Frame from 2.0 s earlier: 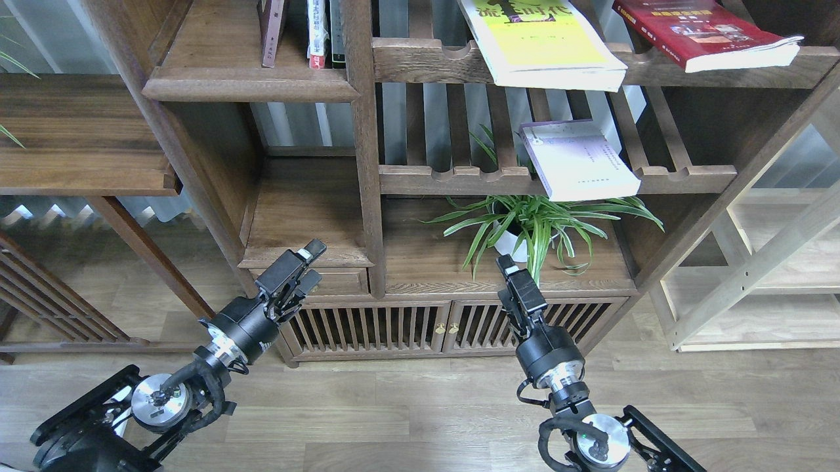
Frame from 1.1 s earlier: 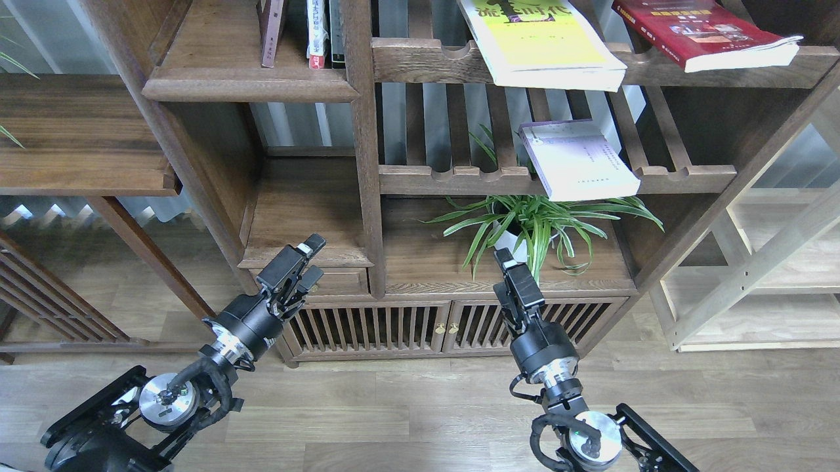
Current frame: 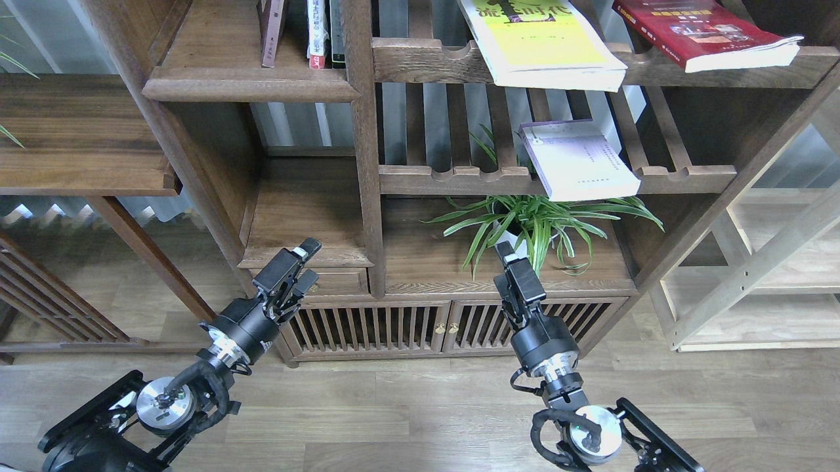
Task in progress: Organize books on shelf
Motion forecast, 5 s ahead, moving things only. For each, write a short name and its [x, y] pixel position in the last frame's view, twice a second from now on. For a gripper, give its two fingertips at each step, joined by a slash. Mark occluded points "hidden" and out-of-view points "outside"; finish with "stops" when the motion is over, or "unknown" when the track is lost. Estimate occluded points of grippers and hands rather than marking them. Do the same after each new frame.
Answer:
robot's left gripper: [301, 244]/[345, 278] [294, 244]/[339, 276] [296, 249]/[341, 280] [289, 263]/[335, 293] [283, 277]/[329, 306] [268, 281]/[314, 309] [262, 292]/[308, 320] [251, 300]/[298, 328] [246, 306]/[292, 334] [241, 307]/[287, 335] [238, 307]/[284, 335]
robot's right gripper: [526, 252]/[474, 271] [526, 245]/[474, 264] [530, 245]/[478, 263] [531, 250]/[480, 269] [575, 226]/[522, 238] [581, 211]/[528, 223] [600, 197]/[548, 208] [611, 187]/[559, 197] [610, 189]/[558, 200] [597, 180]/[574, 185] [584, 181]/[582, 182]

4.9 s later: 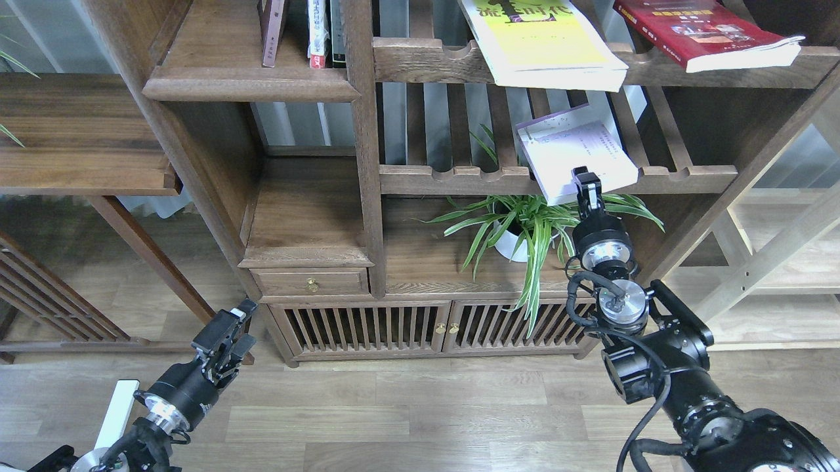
pale lavender book: [576, 155] [575, 165] [520, 220] [465, 275] [407, 331] [363, 365] [353, 383] [358, 393] [361, 397] [360, 393] [358, 381]
robot's left gripper: [238, 307]/[284, 335] [237, 305]/[283, 333] [243, 288]/[289, 316] [278, 307]/[319, 341] [287, 350]/[321, 392] [314, 371]/[344, 419] [326, 381]/[343, 410] [337, 400]/[350, 425] [342, 406]/[348, 416] [341, 403]/[344, 409] [333, 397]/[336, 402]
robot's right gripper: [584, 181]/[582, 182] [577, 195]/[574, 196] [511, 218]/[509, 219] [468, 292]/[466, 293] [399, 375]/[397, 377] [370, 398]/[368, 400] [364, 413]/[362, 415] [364, 415]/[362, 417] [365, 415]/[363, 418] [371, 408]/[366, 415] [404, 388]/[394, 399]

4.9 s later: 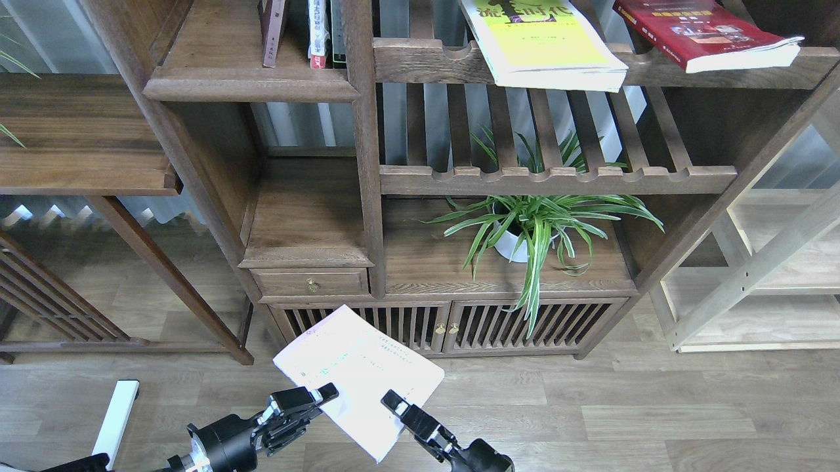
pale lavender book: [358, 380] [354, 383] [334, 370] [281, 339] [244, 343] [216, 341] [204, 314] [189, 281] [166, 251] [143, 205] [151, 153]
robot's left gripper: [334, 399]/[336, 403] [334, 395]/[337, 399] [317, 384]/[319, 386] [271, 361]/[271, 362] [200, 351]/[200, 352] [208, 364]/[209, 365] [188, 342]/[189, 343] [177, 293]/[178, 294] [160, 276]/[161, 276] [133, 231]/[133, 232] [143, 152]/[144, 153]
robot's right gripper: [403, 388]/[393, 399] [396, 396]/[386, 408] [483, 374]/[448, 409] [495, 358]/[459, 391] [489, 347]/[453, 380] [492, 348]/[456, 381] [494, 351]/[459, 385] [497, 356]/[463, 390] [498, 355]/[464, 389] [500, 352]/[467, 386] [505, 349]/[471, 382]

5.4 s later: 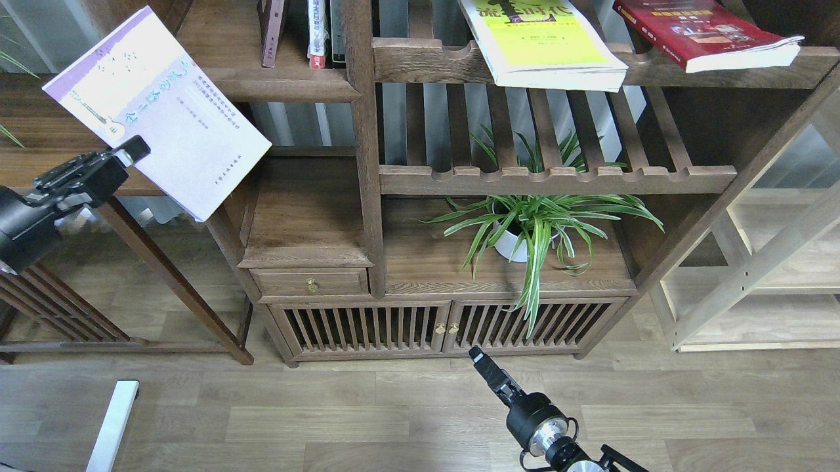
pale lavender book: [156, 114] [114, 69] [111, 27] [113, 6] [125, 1] [139, 0] [151, 0] [173, 0] [198, 0] [213, 0] [228, 0]
robot's left gripper: [145, 143]/[145, 144] [105, 100]/[106, 102] [88, 61]/[89, 62] [84, 18]/[85, 20] [89, 0]/[91, 3] [107, 11]/[110, 14] [117, 17]/[120, 21] outside outside outside outside
robot's right gripper: [508, 348]/[473, 380] [509, 344]/[475, 377] [508, 344]/[473, 377] [507, 342]/[472, 375] [503, 342]/[469, 375] [500, 339]/[465, 373] [499, 339]/[464, 373] [495, 338]/[460, 372] [493, 339]/[457, 373] [489, 343]/[453, 377] [492, 347]/[454, 382]

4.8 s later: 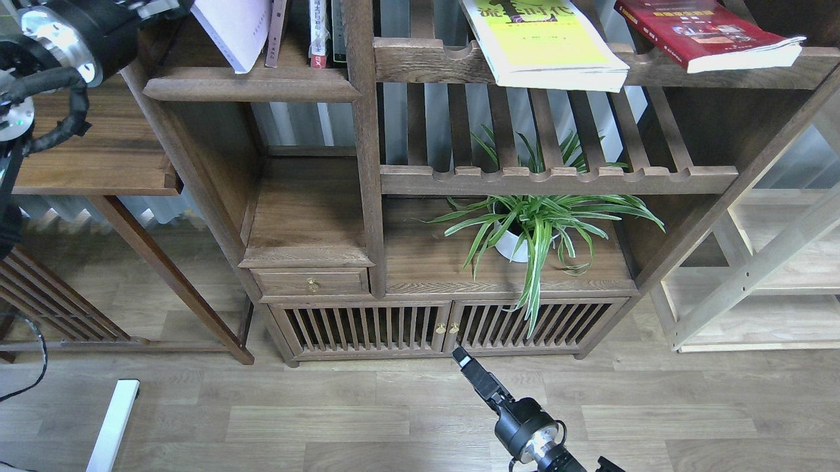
pale lavender book: [223, 0] [231, 0] [237, 0] [241, 0] [244, 0] [248, 0] [254, 0] [240, 0] stops

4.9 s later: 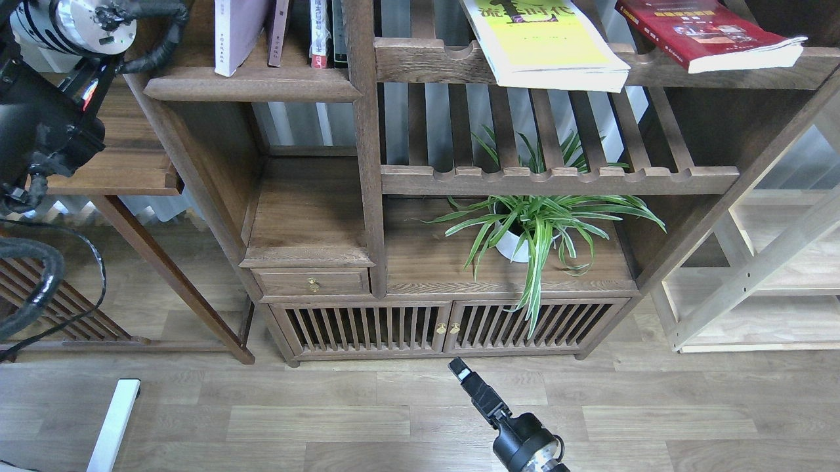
robot's left gripper: outside outside outside outside [175, 34]/[198, 76] [166, 112]/[198, 151] [200, 181]/[249, 227] [201, 195]/[258, 230] [192, 212]/[246, 245] [196, 214]/[249, 247] [205, 206]/[258, 241]
robot's right gripper: [486, 354]/[446, 390] [485, 355]/[445, 391] [485, 353]/[445, 389] [475, 315]/[434, 351] [484, 269]/[438, 301] [491, 227]/[443, 259] [517, 197]/[465, 225] [518, 191]/[464, 219] [575, 145]/[514, 167] [642, 112]/[574, 133] [717, 94]/[642, 114]

